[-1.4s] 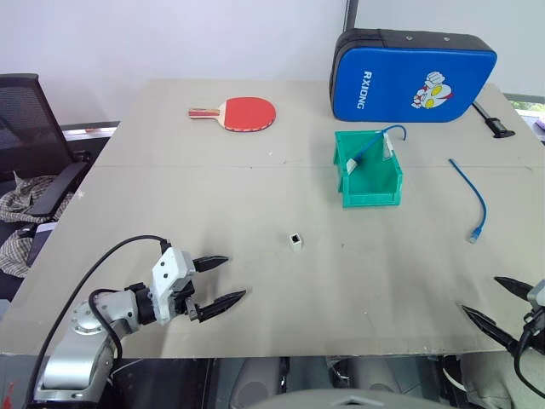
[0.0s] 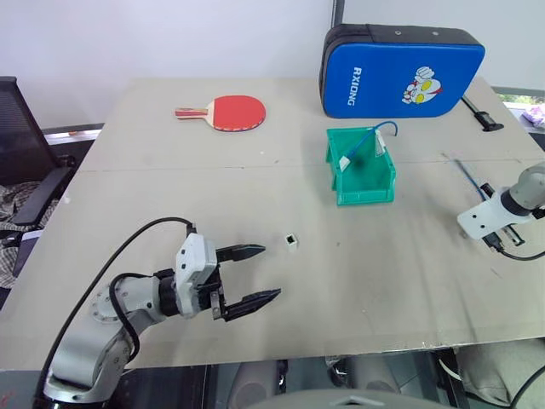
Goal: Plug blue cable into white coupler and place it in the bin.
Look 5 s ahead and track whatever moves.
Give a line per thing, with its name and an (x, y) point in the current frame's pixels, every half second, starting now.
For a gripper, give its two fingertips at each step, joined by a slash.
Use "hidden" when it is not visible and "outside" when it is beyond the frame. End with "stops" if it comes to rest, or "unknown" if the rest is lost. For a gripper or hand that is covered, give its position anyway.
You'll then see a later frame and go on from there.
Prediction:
blue network cable: (477, 194) (418, 218) (406, 226) (405, 225) (403, 223) (400, 220) (396, 221) (408, 216) (420, 212) (426, 206) (416, 202)
small white coupler: (291, 243) (293, 241) (297, 242) (297, 242) hidden hidden (297, 242) (297, 242) (297, 242) (302, 241) (315, 243)
left gripper: (266, 248)/(281, 291) (279, 231)/(295, 274) (302, 221)/(316, 259) (341, 218)/(353, 253) (351, 223)/(359, 249) (352, 231)/(357, 244) (351, 239)/(353, 242) (328, 231)/(334, 242) (304, 224)/(314, 242) (294, 228)/(305, 249) (316, 239)/(320, 252)
right gripper: (471, 232)/(479, 224) (386, 241)/(390, 233) (368, 259)/(367, 228) (401, 282)/(423, 247) (397, 271)/(424, 244) (382, 251)/(407, 234) (371, 232)/(392, 224) (377, 225)/(391, 219) (382, 217)/(391, 213) (382, 211)/(388, 208) (362, 221)/(368, 215)

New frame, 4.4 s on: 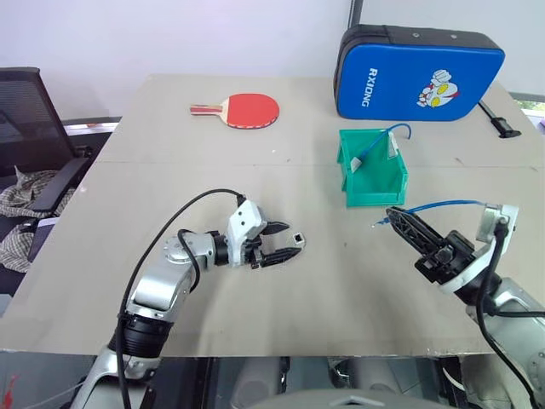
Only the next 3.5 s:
blue network cable: (428, 207) (418, 203) (387, 194) (366, 191) (354, 193) (352, 197) (376, 187) (422, 139)
small white coupler: (299, 240) (312, 243) (330, 246) (339, 251) (338, 254) (336, 255) (344, 238) (371, 184)
left gripper: (290, 226)/(301, 249) (311, 237)/(317, 252) (331, 243)/(335, 255) (339, 247)/(343, 260) (339, 249)/(343, 262) (337, 250)/(341, 263) (326, 239)/(331, 260) (308, 209)/(321, 233)
right gripper: (386, 210)/(392, 207) (366, 219)/(372, 214) (344, 232)/(347, 225) (334, 242)/(336, 234) (332, 248)/(332, 240) (330, 247)/(331, 239) (344, 225)/(345, 218) (376, 165)/(379, 160)

